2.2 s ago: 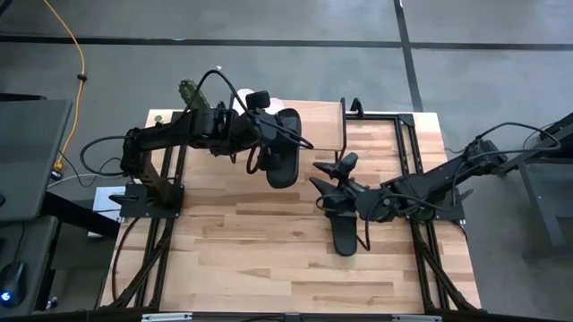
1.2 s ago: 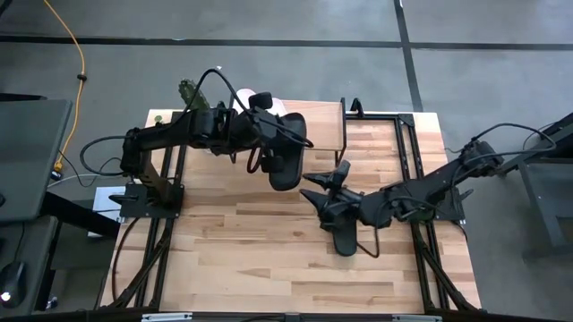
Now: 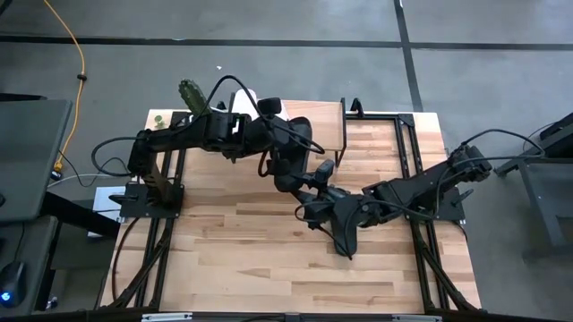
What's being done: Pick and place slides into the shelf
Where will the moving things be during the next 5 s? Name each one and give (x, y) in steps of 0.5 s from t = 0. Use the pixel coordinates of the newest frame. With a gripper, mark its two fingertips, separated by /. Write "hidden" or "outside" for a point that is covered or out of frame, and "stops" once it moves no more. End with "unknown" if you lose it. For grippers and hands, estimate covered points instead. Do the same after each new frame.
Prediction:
black slide sandal: (293, 155) (292, 156) (291, 152) (296, 143) (303, 148) (310, 142) (319, 134) (322, 129) (324, 123) (326, 118) (328, 117)
robot's left gripper: (293, 132)/(293, 133) (294, 133)/(294, 134) (292, 126)/(292, 129) (286, 110)/(289, 122) (268, 92)/(275, 111) (261, 95)/(268, 113) (264, 98)/(270, 115) (263, 99)/(269, 116) (263, 99)/(269, 116) (264, 102)/(270, 120) (265, 103)/(270, 120)
robot's right gripper: (290, 189)/(291, 175) (290, 186)/(290, 181) (291, 184)/(291, 182) (294, 177)/(294, 175) (297, 172)/(297, 170) (312, 168)/(312, 166) (322, 157)/(322, 156) (322, 149)/(322, 148) (323, 143)/(323, 141) (325, 136)/(325, 134) (329, 135)/(329, 133)

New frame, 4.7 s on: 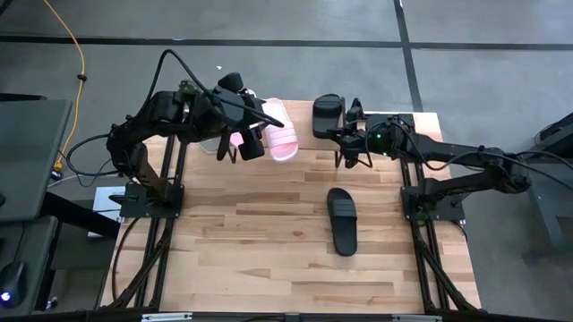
black slide sandal: (328, 116) (329, 117) (330, 121) (330, 124) stops
robot's right gripper: (327, 134)/(327, 132) (329, 136)/(329, 135) (333, 142)/(333, 137) (335, 149)/(334, 143) (334, 153)/(334, 141) (333, 159)/(332, 144) (327, 151)/(328, 135) (331, 140)/(334, 125) (330, 131)/(334, 117) (329, 122)/(332, 113) (331, 120)/(331, 119)

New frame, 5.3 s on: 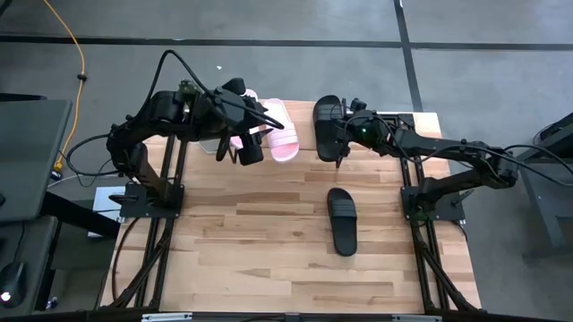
black slide sandal: (329, 128) (329, 128) (328, 126) (327, 125) (323, 128) (321, 128) (308, 125) (297, 124) stops
pink slide sandal: (280, 130) (280, 130) (280, 129) (279, 128) (278, 128) (278, 128) (275, 127) (269, 125) stops
robot's right gripper: (330, 123)/(331, 121) (332, 122)/(335, 114) (336, 116)/(340, 109) (335, 114)/(336, 112) (332, 115)/(332, 115) (329, 115)/(329, 115) (317, 112)/(317, 112) (303, 113)/(303, 113) stops

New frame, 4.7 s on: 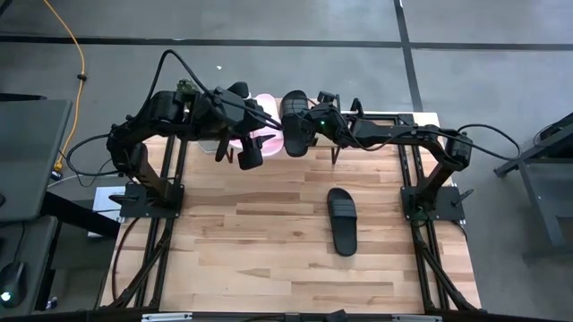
robot's right gripper: (303, 110)/(303, 110) (301, 115)/(304, 108) (304, 117)/(307, 108) (311, 138)/(314, 129) (313, 176)/(314, 166) (332, 204)/(333, 195) (338, 216)/(339, 207) (342, 220)/(345, 212) (346, 219)/(349, 212) (342, 221)/(345, 214) (343, 216)/(346, 209)

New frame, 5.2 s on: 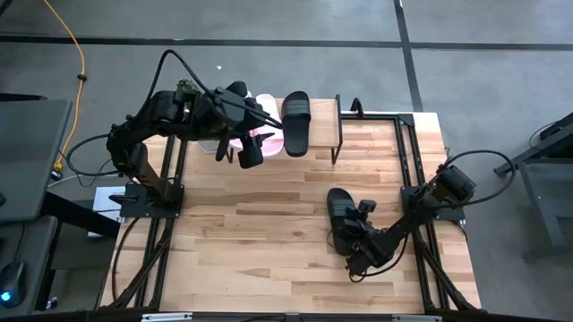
black slide sandal: (342, 222) (342, 222) (341, 221) (342, 214) (342, 200) (339, 180) (340, 156) (333, 138) (330, 131) (328, 124) (325, 119)
robot's right gripper: (343, 214)/(346, 207) (342, 209)/(343, 208) (342, 207)/(342, 207) (343, 201)/(343, 201) (345, 184)/(345, 184) (339, 166)/(339, 166) (343, 140)/(343, 140) (334, 119)/(334, 119) (334, 105)/(334, 105) (328, 103)/(328, 103) (326, 102)/(326, 102)

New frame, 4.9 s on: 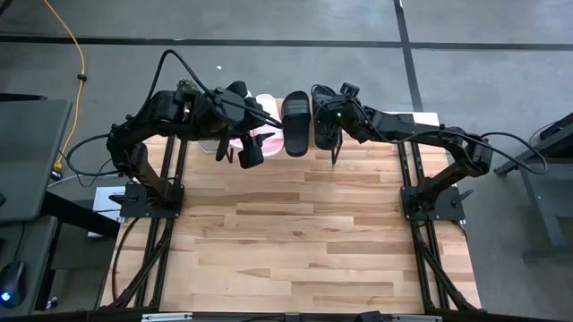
robot's right gripper: (326, 102)/(326, 102) (323, 104)/(323, 104) (322, 107)/(322, 107) (324, 108)/(325, 107) (326, 108)/(329, 101) (325, 109)/(329, 102) stops

